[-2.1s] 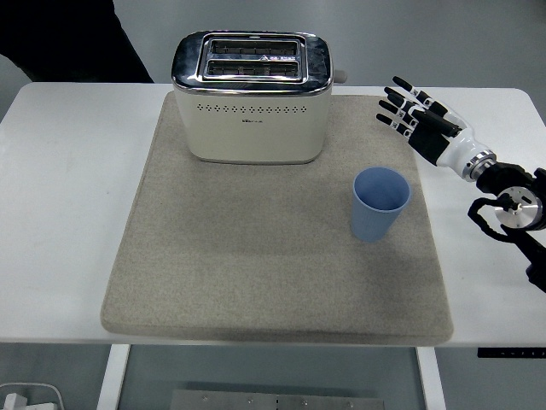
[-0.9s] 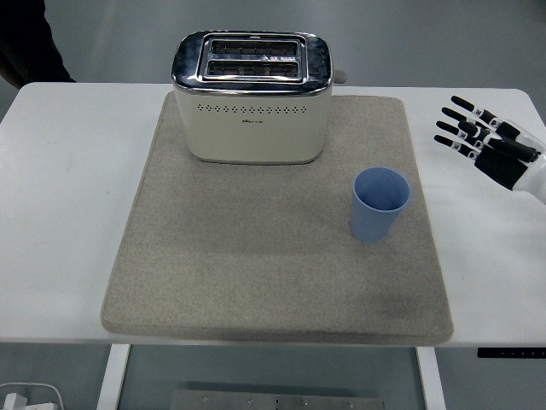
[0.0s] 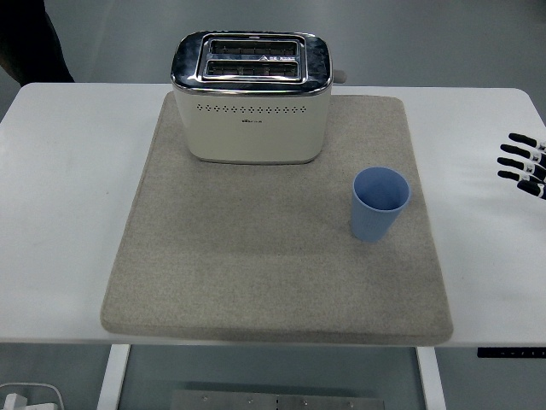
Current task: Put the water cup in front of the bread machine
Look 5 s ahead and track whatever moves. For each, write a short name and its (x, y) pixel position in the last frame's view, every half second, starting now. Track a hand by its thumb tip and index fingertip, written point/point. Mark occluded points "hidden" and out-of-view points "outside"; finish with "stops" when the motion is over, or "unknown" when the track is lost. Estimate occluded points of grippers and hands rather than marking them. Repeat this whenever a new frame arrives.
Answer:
blue plastic cup: (379, 203) (379, 203) (379, 203) (379, 203) (379, 203) (378, 203) (376, 203) (375, 203) (373, 203) (371, 203) (366, 204)
right black-and-white robot hand: (518, 184)/(509, 136) (490, 221)/(476, 159) (449, 233)/(442, 168) (418, 239)/(415, 173) (402, 235)/(400, 172) (392, 228)/(390, 166) (381, 227)/(378, 166) (372, 229)/(371, 170) (363, 226)/(363, 168) (356, 222)/(354, 164) (351, 220)/(347, 168)

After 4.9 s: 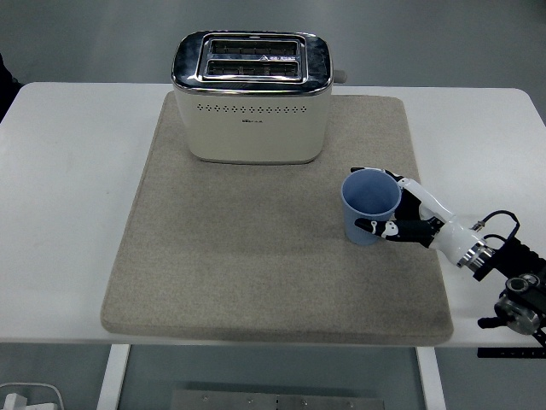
blue plastic cup: (369, 206) (349, 193) (295, 187) (259, 193) (235, 200) (230, 201) (232, 201) (233, 202) (234, 205) (238, 207) (248, 205)
right black-and-white robot hand: (355, 222)/(351, 170) (333, 208)/(329, 157) (281, 206)/(274, 152) (245, 212)/(238, 159) (220, 219)/(214, 166) (214, 220)/(209, 167) (215, 220)/(212, 168) (218, 222)/(215, 167) (218, 221)/(218, 160) (226, 222)/(227, 159) (249, 221)/(249, 160)

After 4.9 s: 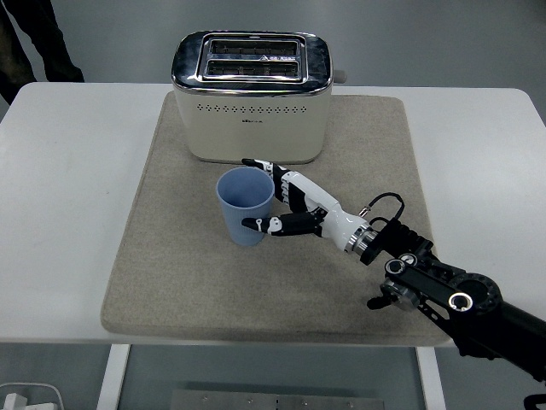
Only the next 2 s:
right black-and-white robot hand: (241, 222)/(241, 161) (271, 220)/(270, 160) (299, 215)/(298, 157) (355, 182)/(341, 135) (388, 152)/(366, 116)

